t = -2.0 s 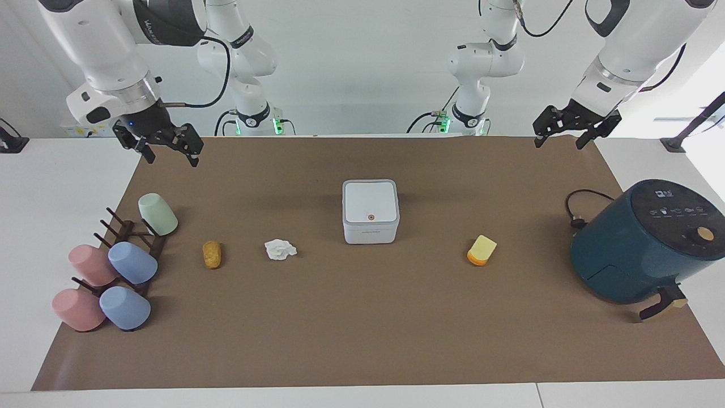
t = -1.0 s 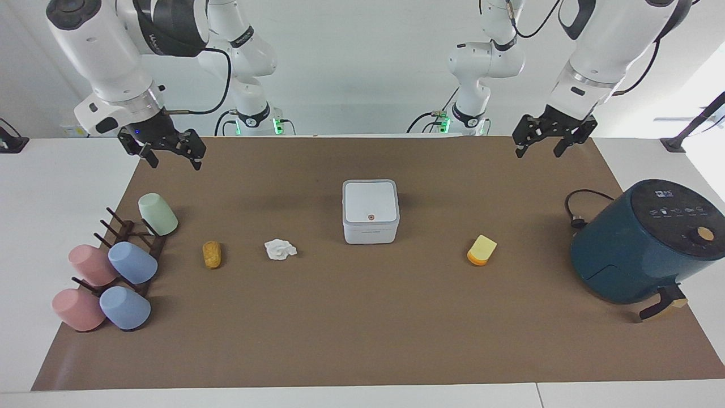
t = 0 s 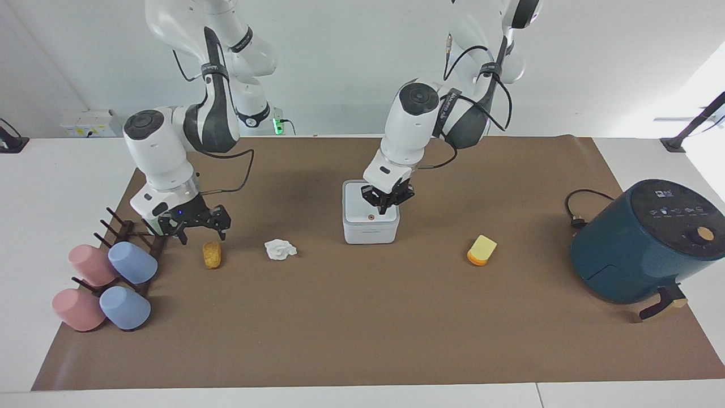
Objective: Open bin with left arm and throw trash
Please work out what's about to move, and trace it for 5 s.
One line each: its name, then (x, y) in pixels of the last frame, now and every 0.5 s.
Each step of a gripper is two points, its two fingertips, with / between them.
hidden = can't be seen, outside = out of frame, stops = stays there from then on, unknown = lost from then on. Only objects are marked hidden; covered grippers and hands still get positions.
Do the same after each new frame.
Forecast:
small golden bread roll: (212, 254) (212, 254) (212, 254) (214, 253) (215, 226) (215, 192) (247, 183) (329, 174) (366, 171) (363, 184) (357, 212)
robot's left gripper: (381, 214)/(381, 214) (375, 219)/(375, 219) (375, 221)/(375, 220) (375, 221)/(376, 221) (375, 222)/(375, 222) (401, 213)/(401, 213) (461, 216)/(469, 215) (475, 236)/(503, 231) (483, 252)/(491, 228) (491, 262)/(481, 234) (492, 267)/(478, 240)
robot's right gripper: (187, 243)/(222, 239) (193, 256)/(226, 248) (197, 260)/(230, 251) (210, 260)/(224, 256) (217, 233)/(233, 230) (207, 189)/(224, 188) (240, 185)/(257, 184) (342, 172)/(357, 173) (360, 172)/(375, 172) (357, 172)/(378, 171) (349, 170)/(383, 170)

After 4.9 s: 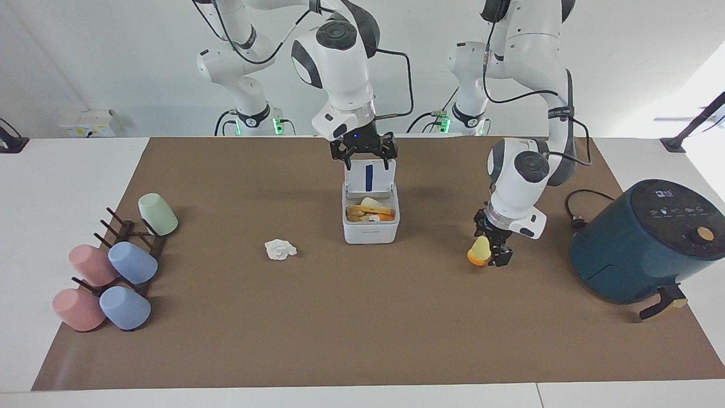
crumpled white tissue: (280, 249) (280, 249) (280, 249) (280, 249) (280, 249) (275, 243) (255, 216) (244, 200) (239, 189) (285, 181) (326, 183)
yellow sponge cake piece: (481, 250) (481, 252) (481, 254) (483, 256) (483, 255) (406, 224) (381, 209) (377, 211) (373, 211) (366, 214) (365, 214)
robot's left gripper: (493, 265)/(479, 239) (491, 267)/(478, 244) (485, 259)/(483, 255) (487, 262)/(486, 259) (485, 259)/(484, 256) (399, 225)/(401, 223) (379, 205)/(382, 204) (375, 209)/(378, 208) (372, 213)/(381, 211) (363, 211)/(392, 206) (427, 222)/(454, 211)
robot's right gripper: (351, 169)/(385, 168) (308, 188)/(344, 185) (261, 227)/(295, 221) (261, 248)/(292, 239) (269, 254)/(288, 247) (277, 250)/(278, 249) (251, 211)/(253, 211) (239, 187)/(241, 186) (238, 189)/(240, 188) (283, 180)/(284, 180) (326, 183)/(327, 183)

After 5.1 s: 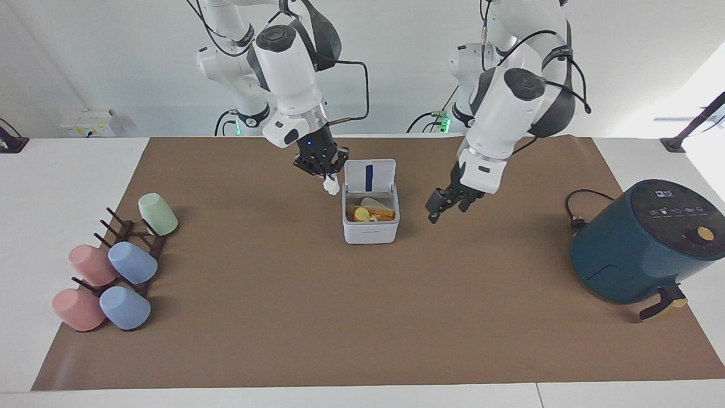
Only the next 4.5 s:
crumpled white tissue: (331, 184) (358, 195) (371, 199) (380, 200) stops
robot's left gripper: (439, 222)/(467, 211) (529, 190)/(562, 186) (530, 143)/(568, 142) (538, 141)/(576, 140) (543, 143)/(581, 141) (537, 145)/(575, 144) stops
robot's right gripper: (332, 185)/(333, 185) (366, 192)/(368, 192) (368, 189)/(380, 187) (358, 179)/(390, 173) (299, 181)/(334, 179) (229, 189)/(266, 188) (198, 168)/(236, 169) (189, 158)/(229, 159) (183, 155)/(223, 156) (182, 155)/(222, 156)

